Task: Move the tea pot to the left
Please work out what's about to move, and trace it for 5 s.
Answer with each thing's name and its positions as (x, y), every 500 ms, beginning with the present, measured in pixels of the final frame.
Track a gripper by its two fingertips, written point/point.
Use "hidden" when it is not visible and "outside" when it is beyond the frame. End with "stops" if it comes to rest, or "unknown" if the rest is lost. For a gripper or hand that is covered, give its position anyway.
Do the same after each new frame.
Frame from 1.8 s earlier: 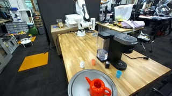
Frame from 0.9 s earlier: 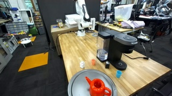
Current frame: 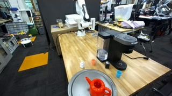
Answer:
gripper: outside outside outside/(171, 18) (160, 15)/(161, 19) (160, 15)/(161, 19) (155, 14)/(164, 17) (158, 16)/outside (158, 17)/outside (168, 36)/outside (161, 55)/outside (157, 56)/outside

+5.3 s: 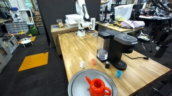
gripper: (157, 57)/outside (149, 62)/outside (140, 73)/(164, 93) (131, 75)/(150, 93) (131, 75)/(150, 93) (129, 85)/outside (121, 91)/outside (121, 92)/outside (120, 89)/outside (112, 87)/outside (109, 86)/outside

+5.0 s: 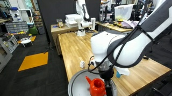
red teapot: (98, 87) (98, 87) (98, 87) (98, 87) (98, 87) (98, 87) (97, 87) (97, 86) (94, 84) (95, 81) (100, 79)
gripper: (109, 86)/outside (110, 86)/outside (109, 86)/outside (109, 86)/outside (109, 86)/outside (110, 87)/outside (109, 88)/outside (108, 93)/outside (105, 90)/(105, 92) (107, 84)/(107, 86) (113, 83)/(112, 85)

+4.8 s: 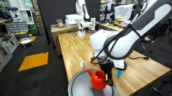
red teapot: (99, 80) (100, 77) (101, 76) (97, 73) (94, 72) (94, 72) (91, 74) (87, 74) (86, 74) (84, 73) (83, 73)
gripper: (111, 84)/(111, 85) (112, 83)/(111, 85) (112, 84)/(111, 86) (106, 82)/(104, 83) (103, 82)/(101, 83) (103, 82)/(101, 83) (97, 84)/(95, 84) (89, 85)/(86, 86) (87, 85)/(85, 85) (85, 83)/(82, 83) (81, 84)/(79, 83)

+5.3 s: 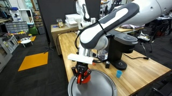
gripper: (80, 84)/(78, 83) (76, 83)/(74, 82) (78, 85)/(76, 84) (78, 85)/(76, 84) (82, 84)/(80, 83) (82, 84)/(80, 83) (85, 84)/(78, 81) (86, 86)/(74, 82) (87, 83)/(75, 79) (100, 82)/(85, 80) (127, 79)/(111, 75)

